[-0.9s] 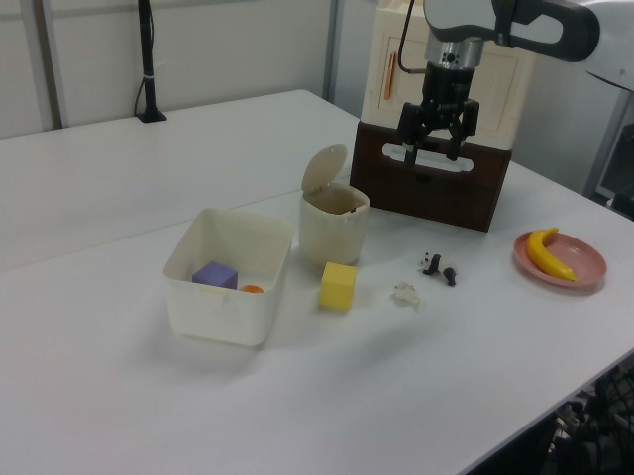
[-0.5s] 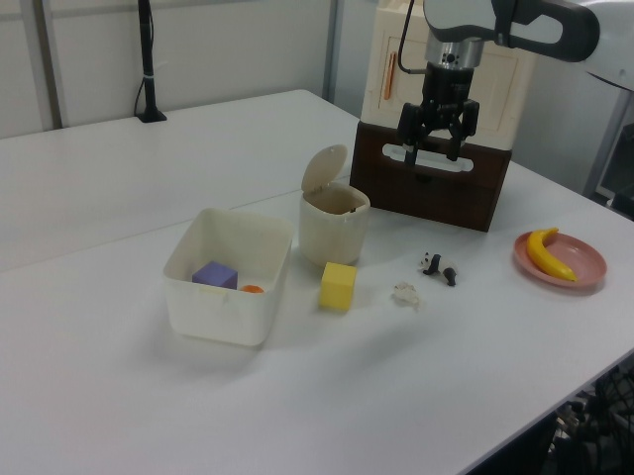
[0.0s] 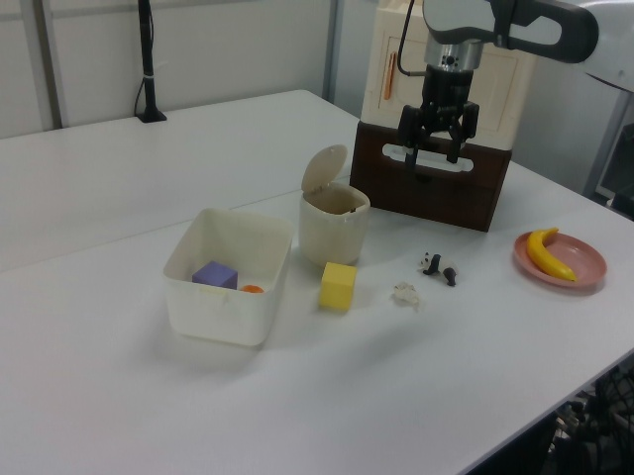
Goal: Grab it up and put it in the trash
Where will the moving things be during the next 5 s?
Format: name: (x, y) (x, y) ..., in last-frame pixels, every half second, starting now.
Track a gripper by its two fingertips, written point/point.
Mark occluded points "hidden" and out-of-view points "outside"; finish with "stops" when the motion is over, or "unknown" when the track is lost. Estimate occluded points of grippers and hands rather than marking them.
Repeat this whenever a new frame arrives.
crumpled white paper: (406, 295) (406, 295) (406, 295) (406, 295) (406, 295) (406, 295) (398, 247) (370, 190) (379, 249) (383, 278) (383, 278)
gripper: (450, 162)/(411, 167) (445, 178)/(408, 184) (433, 225)/(398, 235) (433, 250)/(401, 265) (431, 270)/(402, 286) (428, 289)/(406, 305) (408, 262)/(407, 262) (380, 185)/(371, 188) (368, 192)/(328, 195) (419, 197)/(385, 208) (419, 240)/(389, 252)

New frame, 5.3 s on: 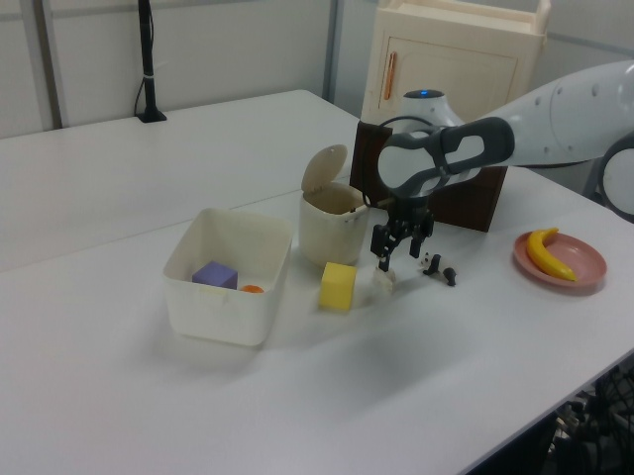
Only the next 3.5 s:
crumpled white paper: (383, 278) (383, 278) (383, 228) (360, 185) hidden hidden hidden hidden
gripper: (412, 257)/(384, 269) (386, 279)/(377, 283) (384, 234)/(379, 237) (360, 183)/(355, 184) (357, 196)/(325, 198) (400, 184)/(362, 190) (433, 181)/(396, 190) (438, 180)/(398, 189)

